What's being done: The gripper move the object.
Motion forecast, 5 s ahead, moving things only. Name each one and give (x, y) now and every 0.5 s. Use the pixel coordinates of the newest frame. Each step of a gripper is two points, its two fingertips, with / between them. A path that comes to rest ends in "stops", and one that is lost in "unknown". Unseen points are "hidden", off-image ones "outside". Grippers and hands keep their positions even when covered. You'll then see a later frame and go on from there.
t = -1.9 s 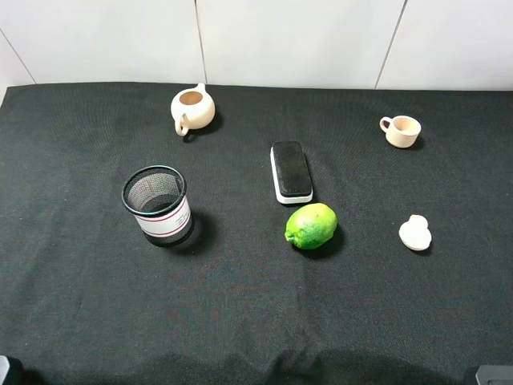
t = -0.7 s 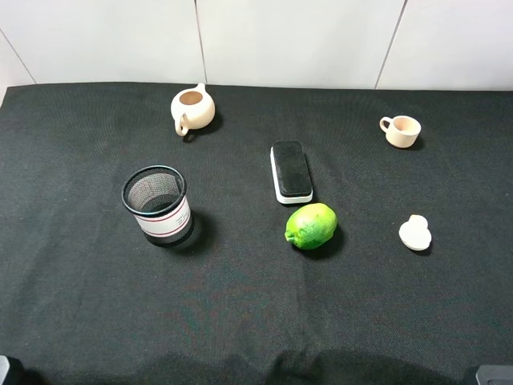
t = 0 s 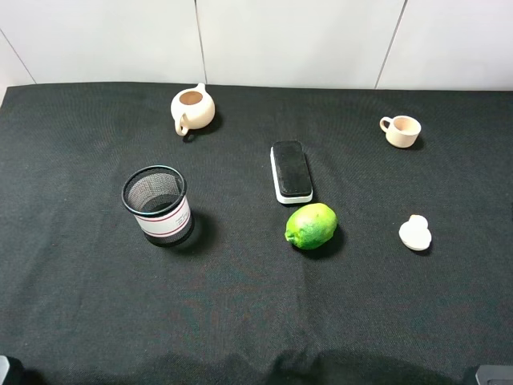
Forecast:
black robot gripper: outside (467, 218)/(511, 215) (444, 222)/(511, 218) (421, 229)/(490, 224) (405, 235)/(469, 231) (393, 241)/(452, 236) (388, 244)/(445, 239) (393, 244)/(440, 239) (402, 245)/(433, 241) (402, 247)/(433, 243) (406, 240)/(437, 236)

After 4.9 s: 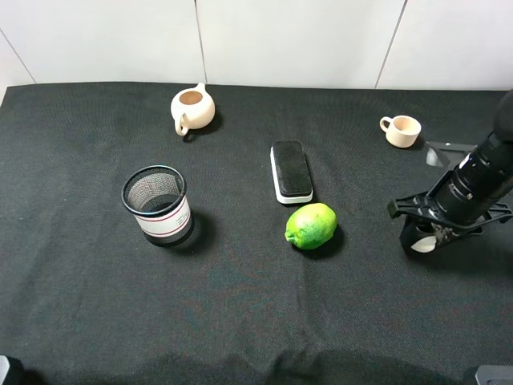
small white toy duck: (422, 234) (428, 206) (435, 178) (445, 133) (436, 107) (395, 90) (370, 96) (350, 101) (351, 107) (351, 112) (350, 116)
black robot gripper: (405, 245)/(436, 241) (410, 217)/(444, 214) (416, 188)/(451, 187) (425, 145)/(463, 143) (417, 118)/(451, 117) (378, 102)/(408, 99) (354, 107)/(382, 103) (337, 112)/(362, 109) (338, 117)/(362, 114) (339, 122)/(362, 119) (339, 124)/(364, 120)

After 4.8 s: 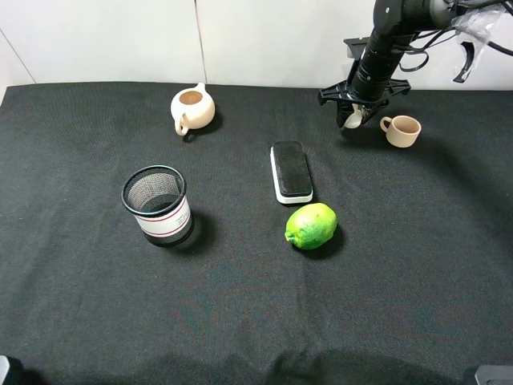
black robot gripper: (340, 125)/(362, 122) (337, 122)/(368, 117) (334, 118)/(373, 112) (330, 115)/(378, 107) (339, 105)/(391, 96) (351, 94)/(406, 85) (369, 80)/(431, 71) (395, 70)/(464, 60) (433, 62)/(499, 52) outside outside

